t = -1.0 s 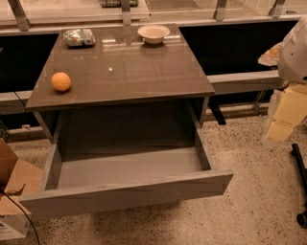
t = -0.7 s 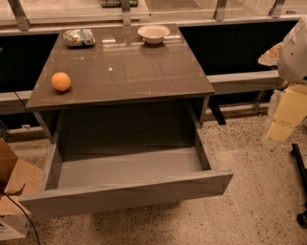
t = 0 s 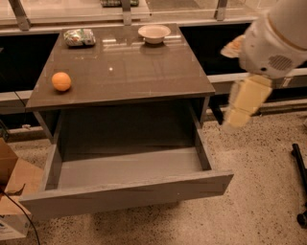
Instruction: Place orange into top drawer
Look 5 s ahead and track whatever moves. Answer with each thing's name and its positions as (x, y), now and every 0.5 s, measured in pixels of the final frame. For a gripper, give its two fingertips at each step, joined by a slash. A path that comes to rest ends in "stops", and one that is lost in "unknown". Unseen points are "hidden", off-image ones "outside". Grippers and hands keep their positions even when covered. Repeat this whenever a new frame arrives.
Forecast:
gripper with yellow fingers: (230, 130)/(227, 122) (201, 125)/(199, 116) (172, 120)/(170, 110) (167, 120)/(165, 110) (147, 114)/(146, 103) (124, 106)/(123, 96) (106, 103)/(106, 94) (92, 100)/(91, 91) (81, 96)/(80, 86) (70, 96)/(69, 86) (63, 93)/(62, 82)

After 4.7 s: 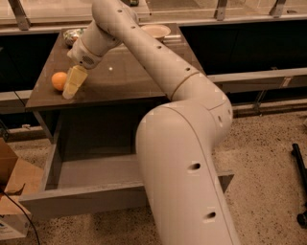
orange: (61, 82) (61, 80) (63, 76) (68, 70) (77, 62) (95, 106) (104, 131) (109, 145) (110, 146) (112, 151) (113, 154)
gripper with yellow fingers: (67, 97)/(66, 86) (62, 91)/(60, 80) (61, 87)/(60, 75) (66, 82)/(65, 69) (75, 75)/(75, 61) (91, 119)/(91, 105) (101, 144)/(101, 130) (106, 156)/(106, 143) (107, 156)/(107, 145) (110, 161)/(110, 150) (110, 164)/(110, 153)

